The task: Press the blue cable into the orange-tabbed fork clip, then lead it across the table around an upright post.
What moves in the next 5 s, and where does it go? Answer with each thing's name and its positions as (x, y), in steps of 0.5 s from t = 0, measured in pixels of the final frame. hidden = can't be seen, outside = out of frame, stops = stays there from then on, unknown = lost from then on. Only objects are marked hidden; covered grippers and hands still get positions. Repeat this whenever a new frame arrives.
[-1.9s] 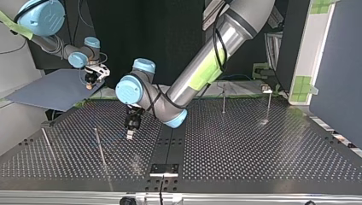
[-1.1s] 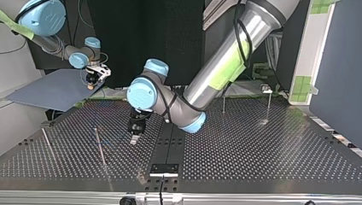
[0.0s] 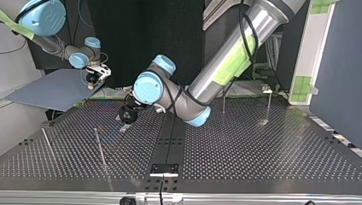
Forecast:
robot's left gripper: (121, 125) (126, 123) (119, 119) (120, 125) (115, 130) (115, 120) (121, 112) (133, 114) (143, 118) (139, 119) (136, 119)

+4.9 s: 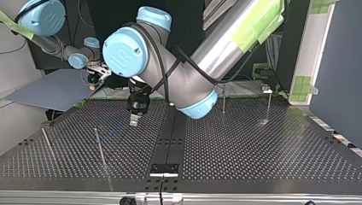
robot's left gripper: (136, 119) (136, 115) (131, 110) (132, 104) (136, 96) (142, 87) (150, 79) (156, 70) (163, 62) (174, 50) (189, 44)

